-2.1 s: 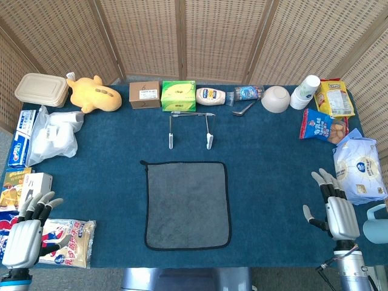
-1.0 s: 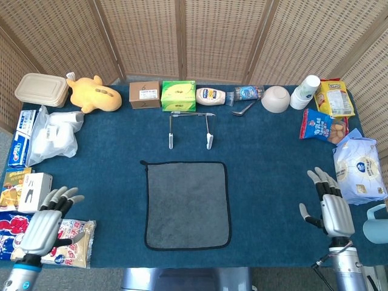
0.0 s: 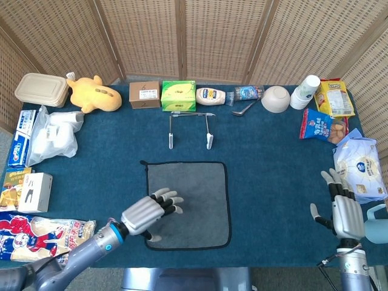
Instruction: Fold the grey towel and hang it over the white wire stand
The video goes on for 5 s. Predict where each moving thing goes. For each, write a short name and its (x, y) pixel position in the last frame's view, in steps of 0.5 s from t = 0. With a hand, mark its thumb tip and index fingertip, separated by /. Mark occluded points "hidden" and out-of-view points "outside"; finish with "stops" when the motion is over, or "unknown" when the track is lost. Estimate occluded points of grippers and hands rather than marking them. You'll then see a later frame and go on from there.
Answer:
grey and blue towel: (187, 206) (187, 206) (187, 206) (187, 205) (187, 204) (187, 202) (187, 202) (187, 202) (187, 200) (187, 195) (187, 189)
left hand: (161, 238)/(182, 212) (178, 250)/(200, 226) (187, 253)/(209, 230) (190, 251)/(211, 227) (190, 246)/(210, 221) (188, 239)/(206, 215) (188, 238)/(196, 225) (188, 233)/(190, 228) (186, 226)/(188, 222) (185, 208)/(187, 204) (187, 189)/(188, 185)
right hand: (312, 204)/(322, 172) (316, 203)/(326, 171) (321, 204)/(332, 172) (324, 205)/(336, 173) (325, 206)/(337, 173) (325, 206)/(337, 174) (327, 207)/(338, 174) (328, 207)/(339, 176) (328, 207)/(340, 176) (329, 208)/(341, 176) (331, 208)/(344, 177)

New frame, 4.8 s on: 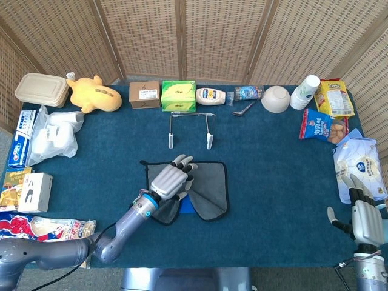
left hand: (186, 193)/(187, 189) (189, 183)/(190, 179) (190, 177)/(192, 173) (191, 178)/(200, 160) (188, 180)/(202, 150) (174, 195)/(188, 169) (165, 203)/(177, 182) (166, 202)/(174, 188) (168, 196)/(169, 192) (163, 197)/(172, 184) (164, 198)/(169, 190)
right hand: (330, 208)/(343, 176) (332, 208)/(346, 177) (333, 209)/(347, 178) (333, 209)/(347, 178) (332, 208)/(346, 177) (321, 205)/(332, 173) (317, 204)/(328, 172) (320, 204)/(331, 173) (322, 205)/(334, 174) (323, 205)/(335, 174) (326, 207)/(338, 176)

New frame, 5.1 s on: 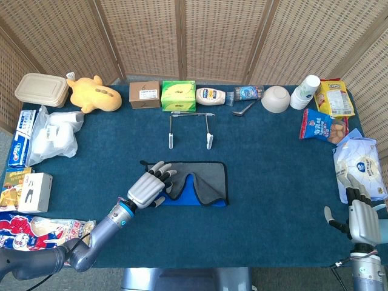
left hand: (164, 198)/(168, 192) (161, 198)/(161, 193) (158, 188)/(157, 183) (155, 183)/(154, 178) (151, 178)/(149, 173) (152, 176)/(158, 152) (151, 171)/(156, 144) (149, 173)/(156, 147) (146, 176)/(152, 151) (132, 183)/(136, 159) (107, 196)/(111, 173)
right hand: (326, 207)/(338, 176) (328, 208)/(340, 177) (328, 208)/(340, 177) (329, 208)/(342, 178) (329, 208)/(340, 178) (330, 208)/(341, 178) (330, 209)/(341, 179) (329, 209)/(341, 178) (324, 208)/(333, 176) (299, 206)/(303, 174) (257, 205)/(252, 173)

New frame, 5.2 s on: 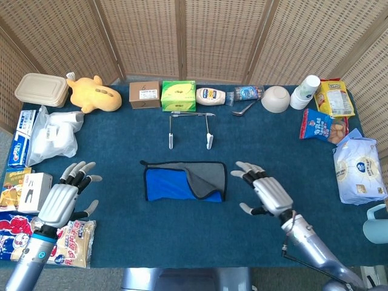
left hand: (97, 201)/(101, 179) (99, 205)/(102, 183) (103, 204)/(108, 182) stops
right hand: (241, 204)/(232, 173) (216, 205)/(203, 176) (213, 204)/(200, 176) (210, 201)/(197, 174) (209, 197)/(195, 170) (209, 192)/(196, 162) (213, 183)/(204, 154) (214, 177)/(209, 150) (215, 176)/(209, 149) (215, 177)/(208, 150) (218, 174)/(212, 146)

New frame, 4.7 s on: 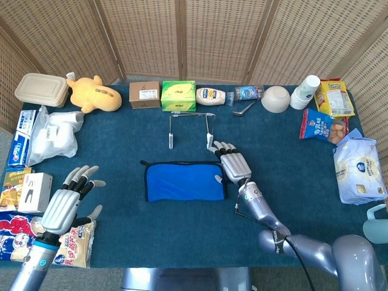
left hand: (101, 206)/(105, 184) (101, 206)/(105, 184) (103, 205)/(109, 184) (103, 204)/(109, 182) (102, 203)/(108, 181) (102, 198)/(110, 176) (112, 191)/(125, 171) (128, 186)/(145, 167) (138, 186)/(157, 167) (146, 186)/(166, 167) (150, 184)/(170, 166)
right hand: (216, 176)/(209, 149) (219, 172)/(213, 144) (218, 176)/(212, 147) (224, 186)/(217, 155) (233, 186)/(227, 157) (244, 179)/(240, 147) (260, 178)/(260, 143) (272, 179)/(275, 143) (276, 181)/(279, 145) (279, 181)/(284, 144) (281, 181)/(286, 144)

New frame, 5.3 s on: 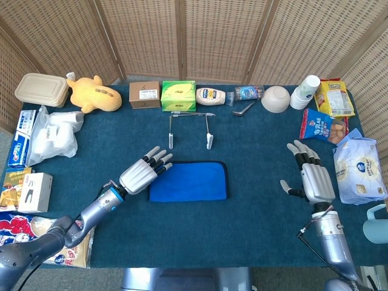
grey and blue towel: (187, 181) (187, 181) (187, 181) (188, 181) (188, 181) (188, 181) (188, 181) (188, 180) (186, 177) (174, 162) (162, 145)
left hand: (152, 184)/(172, 165) (149, 183)/(168, 164) (150, 183)/(168, 165) (156, 182)/(171, 167) (157, 180)/(171, 169) (158, 179)/(168, 171) (161, 178)/(167, 173) (161, 177)/(165, 174) (160, 171)/(163, 168) (159, 154)/(163, 148) (158, 138)/(163, 129)
right hand: (282, 181)/(288, 144) (281, 180)/(288, 144) (283, 180)/(289, 144) (284, 180)/(291, 143) (284, 179)/(292, 143) (284, 179)/(292, 142) (285, 179)/(294, 142) (286, 179)/(296, 142) (288, 180)/(299, 143) (291, 184)/(301, 147) (292, 187)/(302, 151)

